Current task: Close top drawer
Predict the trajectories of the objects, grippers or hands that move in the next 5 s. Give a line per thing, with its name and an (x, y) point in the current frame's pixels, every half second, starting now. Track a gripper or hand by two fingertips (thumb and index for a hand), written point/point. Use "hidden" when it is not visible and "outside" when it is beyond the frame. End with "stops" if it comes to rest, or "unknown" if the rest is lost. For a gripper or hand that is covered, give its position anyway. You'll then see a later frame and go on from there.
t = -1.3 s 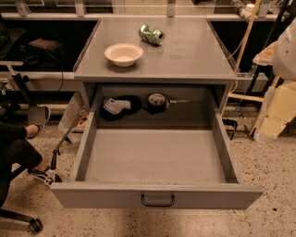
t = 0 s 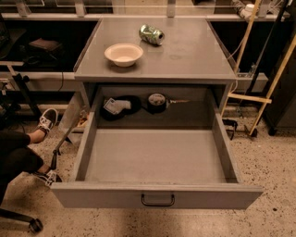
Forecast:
gray drawer with black handle: (156, 147) (156, 147) (156, 147) (156, 147) (156, 147) (156, 140) (155, 133) (155, 120) (155, 116) (155, 114) (155, 110)
black bundle with white label: (120, 107) (120, 107) (120, 107) (120, 107) (120, 107) (120, 102) (121, 96) hidden hidden hidden hidden
black tape roll: (157, 103) (157, 103) (157, 103) (157, 103) (157, 103) (156, 98) (156, 92) hidden hidden hidden hidden
black handheld controller: hidden hidden hidden hidden hidden hidden (9, 125) hidden (15, 169) (36, 165) (25, 171)
robot gripper: outside outside outside outside (180, 210)/(191, 235) (186, 197)/(193, 235) (191, 182)/(192, 235) (192, 151)/(186, 203) (191, 140)/(183, 192) (188, 129)/(180, 175) (183, 117)/(175, 159)
human hand: outside outside outside outside outside outside (7, 136)/(24, 136) outside (5, 169)/(29, 177) (27, 165)/(48, 176) (17, 174)/(34, 183)

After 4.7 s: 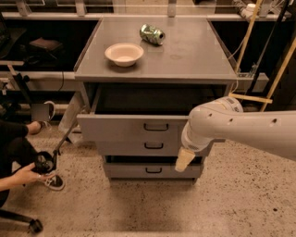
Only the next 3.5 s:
gray drawer with black handle: (155, 113) (155, 108) (154, 106) stops
black handheld controller: (43, 163) (16, 175) (26, 172) (40, 164) hidden hidden hidden hidden
robot gripper: (186, 125)/(179, 170) (181, 113)/(173, 154) (179, 110)/(171, 149) (176, 107)/(168, 145) (177, 106)/(169, 144) (192, 118)/(183, 160) (219, 163)/(203, 203) (239, 202)/(216, 235)
human hand: (34, 164)/(54, 175) (9, 178)/(25, 187) (20, 171)/(36, 184) (33, 164)/(49, 177) outside outside outside outside

